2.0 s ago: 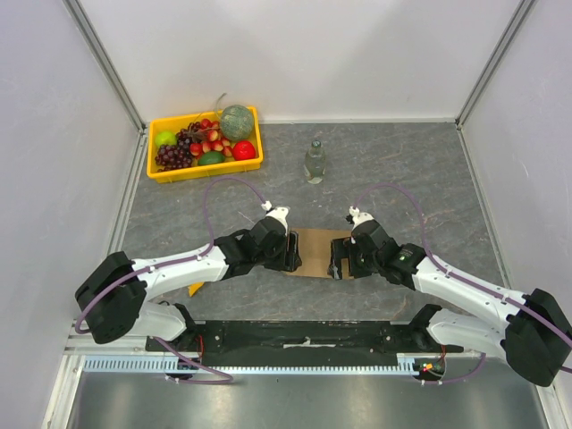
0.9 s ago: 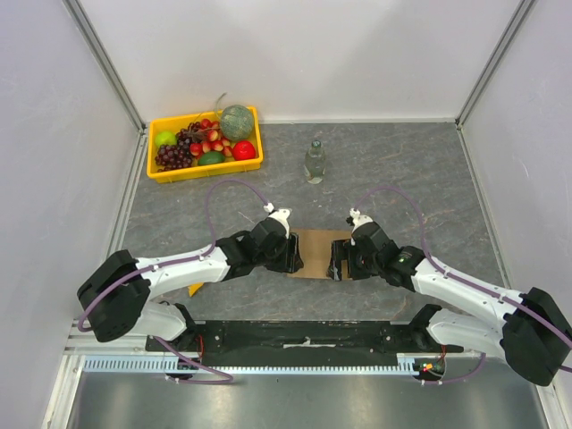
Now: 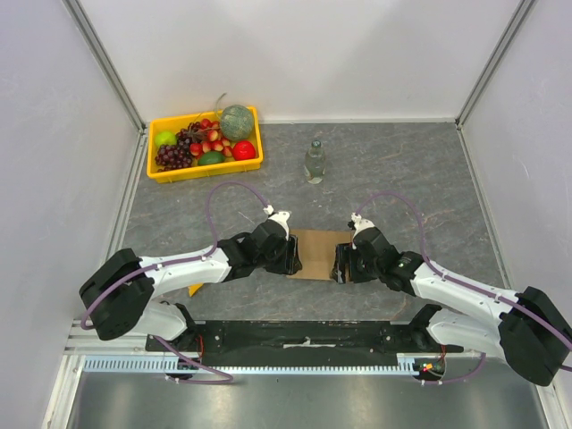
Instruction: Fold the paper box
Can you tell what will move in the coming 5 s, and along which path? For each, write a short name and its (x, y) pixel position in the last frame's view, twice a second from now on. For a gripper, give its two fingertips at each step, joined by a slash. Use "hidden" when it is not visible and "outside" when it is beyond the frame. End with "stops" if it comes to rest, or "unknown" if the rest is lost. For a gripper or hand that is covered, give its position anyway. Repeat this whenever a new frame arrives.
robot's left gripper: (288, 264)/(300, 266) (285, 264)/(298, 266) (278, 261)/(294, 264) (280, 257)/(293, 259) (303, 270)/(303, 270) (312, 270)/(312, 270) (315, 273)/(315, 273) (318, 273)/(318, 273) (315, 274)/(315, 274) (307, 270)/(307, 270) (300, 269)/(300, 269)
robot's right gripper: (332, 275)/(350, 273) (331, 274)/(355, 270) (331, 260)/(355, 255) (331, 239)/(350, 233) (326, 221)/(330, 220) (321, 220)/(323, 219) (319, 223)/(321, 222) (319, 225)/(320, 225) (318, 227)/(319, 227) (320, 229)/(320, 229) (328, 240)/(328, 240)

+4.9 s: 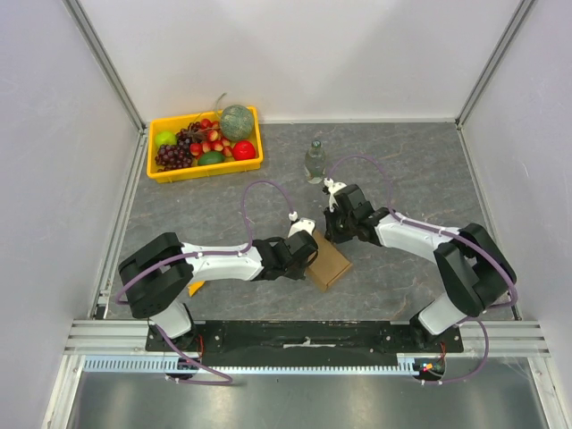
robot's left gripper: (300, 269)/(300, 269) (299, 269)/(299, 269) (269, 251)/(269, 251) (281, 251)/(281, 251) (291, 247)/(291, 247) (290, 245)/(290, 245) (282, 262)/(282, 262) (300, 268)/(300, 268) (295, 259)/(295, 259) (282, 269)/(282, 269) (290, 279)/(290, 279)
robot's right gripper: (327, 238)/(327, 238) (335, 246)/(335, 246) (342, 236)/(342, 236) (330, 232)/(330, 232) (324, 236)/(324, 236) (325, 233)/(325, 233) (336, 250)/(336, 250) (332, 256)/(332, 256) (330, 257)/(330, 257) (342, 268)/(342, 268) (337, 281)/(337, 281)

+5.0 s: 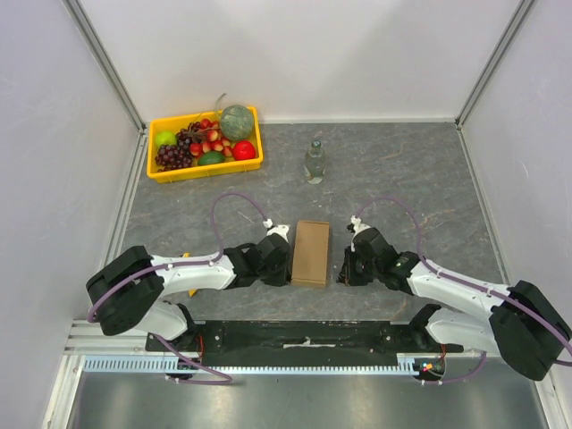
brown cardboard box: (310, 254) (312, 254) (321, 256) (320, 255) (315, 253) (314, 252) (311, 254) (319, 260) stops
robot's left gripper: (289, 279)/(289, 279) (295, 282)/(295, 282) (327, 298)/(327, 298) (342, 308)/(342, 308) (280, 223)/(280, 223) (281, 233)/(281, 233) (278, 248)/(278, 248) (295, 287)/(295, 287) (281, 269)/(281, 269) (291, 259)/(291, 259) (301, 274)/(301, 274)
robot's right gripper: (337, 280)/(337, 280) (329, 285)/(329, 285) (356, 272)/(356, 272) (376, 247)/(381, 248) (357, 264)/(357, 264) (351, 271)/(351, 271) (343, 271)/(343, 271) (351, 237)/(351, 237) (363, 236)/(363, 236) (344, 270)/(344, 270) (336, 272)/(336, 272)

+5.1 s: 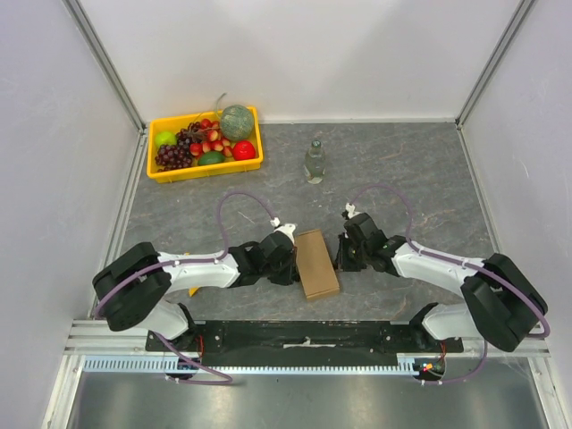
robot's left gripper: (298, 278)/(298, 278) (293, 283)/(293, 283) (306, 293)/(306, 293) (299, 288)/(299, 288) (297, 265)/(297, 265) (299, 266)/(299, 266) (295, 246)/(295, 246) (297, 248)/(297, 248) (262, 241)/(274, 239) (237, 247)/(260, 243) (224, 256)/(247, 252)
robot's right gripper: (333, 267)/(333, 267) (344, 283)/(344, 283) (341, 290)/(341, 290) (346, 284)/(346, 284) (341, 262)/(341, 262) (334, 264)/(334, 264) (337, 242)/(337, 242) (330, 243)/(330, 243) (353, 232)/(362, 231) (354, 229)/(378, 227) (373, 227)/(399, 227)

